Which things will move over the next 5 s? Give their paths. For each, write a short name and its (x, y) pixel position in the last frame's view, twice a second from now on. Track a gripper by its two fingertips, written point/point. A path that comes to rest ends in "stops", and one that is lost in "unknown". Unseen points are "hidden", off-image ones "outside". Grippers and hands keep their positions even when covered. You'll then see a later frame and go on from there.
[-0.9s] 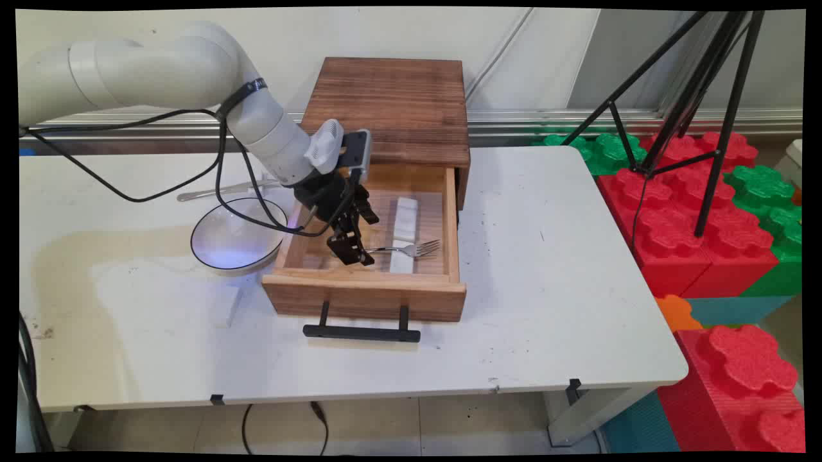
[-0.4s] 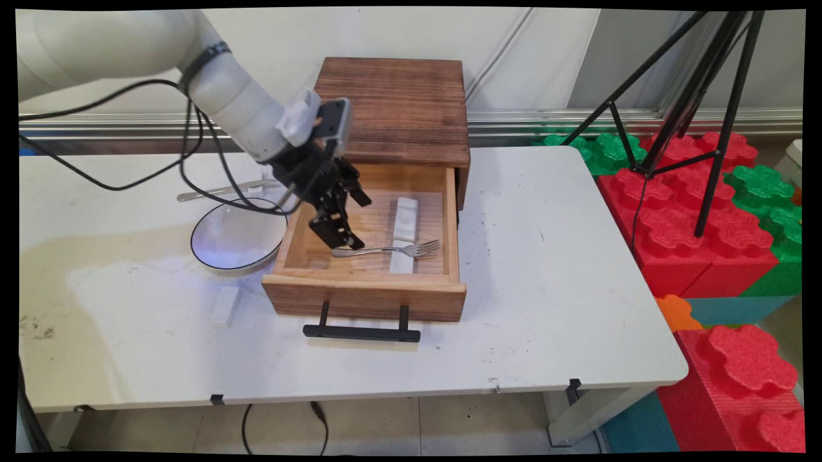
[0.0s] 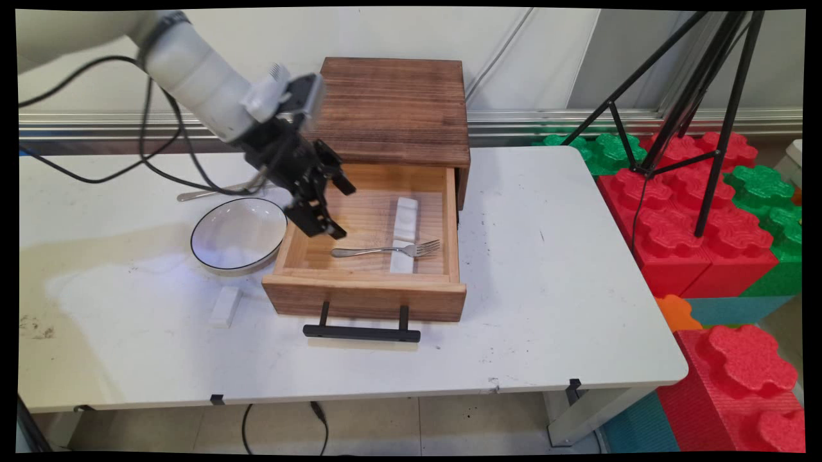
black robot gripper: (340, 235)/(351, 191) (288, 221)/(304, 177) (248, 207)/(268, 164) (225, 193)/(245, 152) (225, 181)/(240, 141) (218, 182)/(228, 146) (208, 190)/(217, 156) (210, 195)/(218, 166) (219, 194)/(224, 177) (223, 192)/(227, 183) (217, 187)/(221, 179)

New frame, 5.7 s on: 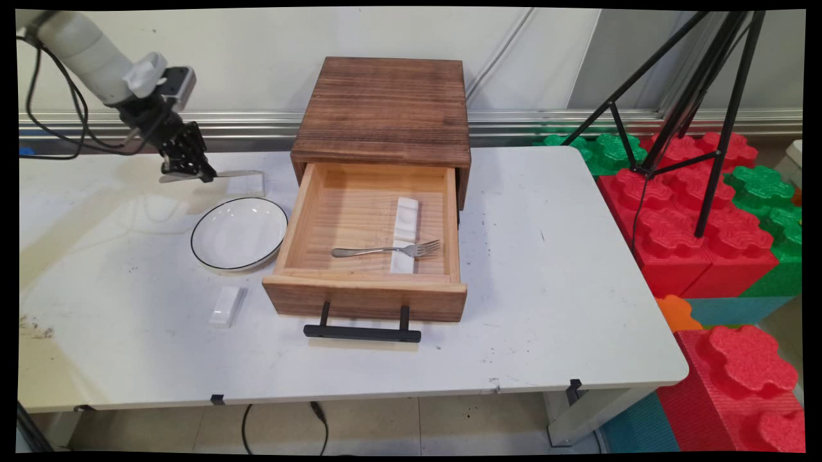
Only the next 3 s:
silver table knife: (211, 176) (216, 169) (254, 159) (300, 160) (336, 174) (372, 189) (382, 200)
black robot gripper: (208, 180)/(212, 172) (213, 174)/(218, 166) (248, 166)/(254, 157) (292, 167)/(298, 158) (329, 181)/(334, 172) (365, 195)/(370, 187) (377, 206)/(381, 197)

